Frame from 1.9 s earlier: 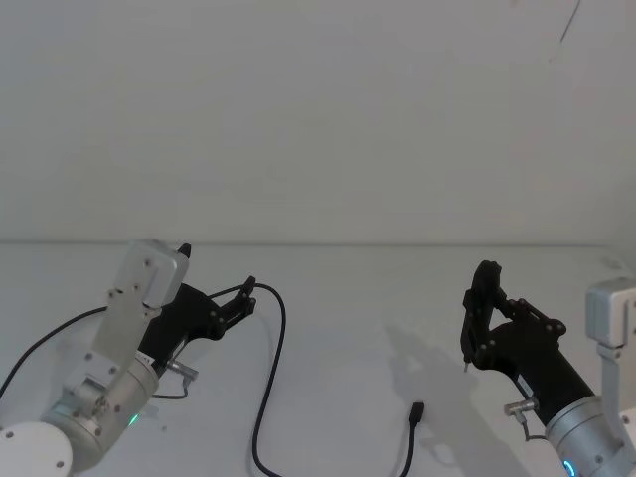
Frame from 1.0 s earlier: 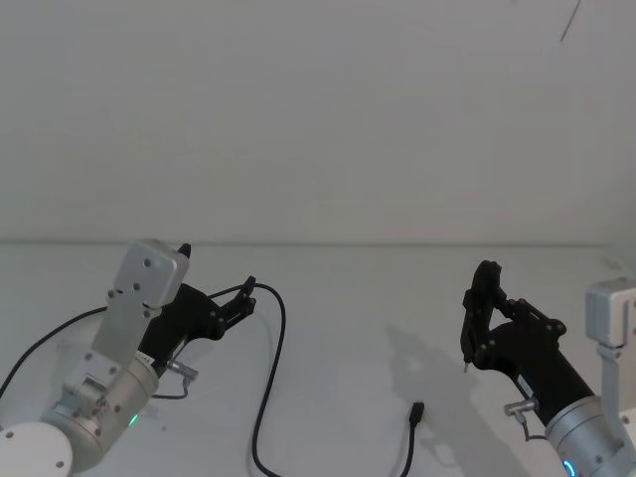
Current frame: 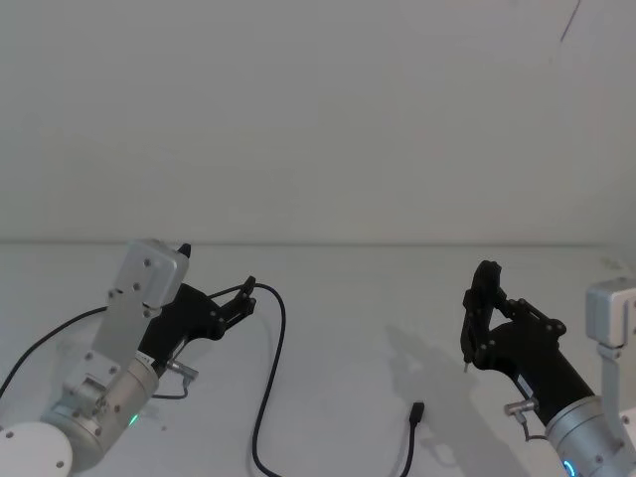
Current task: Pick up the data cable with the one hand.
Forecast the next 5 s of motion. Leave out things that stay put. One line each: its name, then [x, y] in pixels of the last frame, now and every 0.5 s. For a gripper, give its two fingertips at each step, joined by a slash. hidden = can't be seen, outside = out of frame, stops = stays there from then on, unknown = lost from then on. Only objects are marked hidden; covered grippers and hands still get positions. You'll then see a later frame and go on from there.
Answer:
left gripper: [187, 245]/[252, 278] [192, 247]/[257, 281] [213, 267]/[273, 308] [235, 308]/[285, 364] [263, 359]/[294, 427] [291, 405]/[303, 475] [307, 421]/[317, 475] [319, 436]/[329, 475] [326, 455]/[332, 475] [333, 474]/[336, 475] [332, 475]/[334, 475]

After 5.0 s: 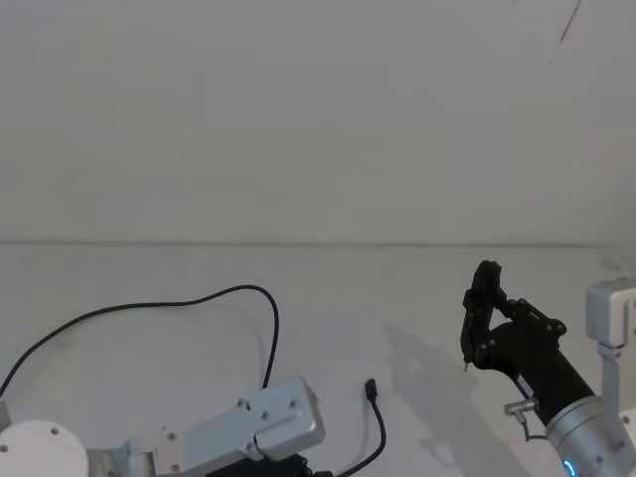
black data cable: [274, 344] [274, 341] [268, 326] [265, 314] [265, 309] stops
black electric screwdriver: [478, 311] [489, 268] [488, 232] [451, 252] [441, 239] [447, 211] [445, 203] [447, 195] [444, 198] [441, 202] [439, 205]
left gripper: [332, 475]/[334, 475] [333, 461]/[335, 470] [337, 434]/[339, 443] [344, 409]/[346, 418] [348, 402]/[350, 411] [350, 399]/[352, 408] stops
right gripper: [470, 297]/[494, 289] [480, 254]/[506, 249] [481, 219]/[505, 213] [446, 241]/[469, 235] [435, 234]/[459, 223] [438, 209]/[463, 196] [436, 200]/[462, 187] [438, 192]/[464, 180] [436, 194]/[461, 182] [433, 198]/[457, 186] [430, 201]/[454, 189]

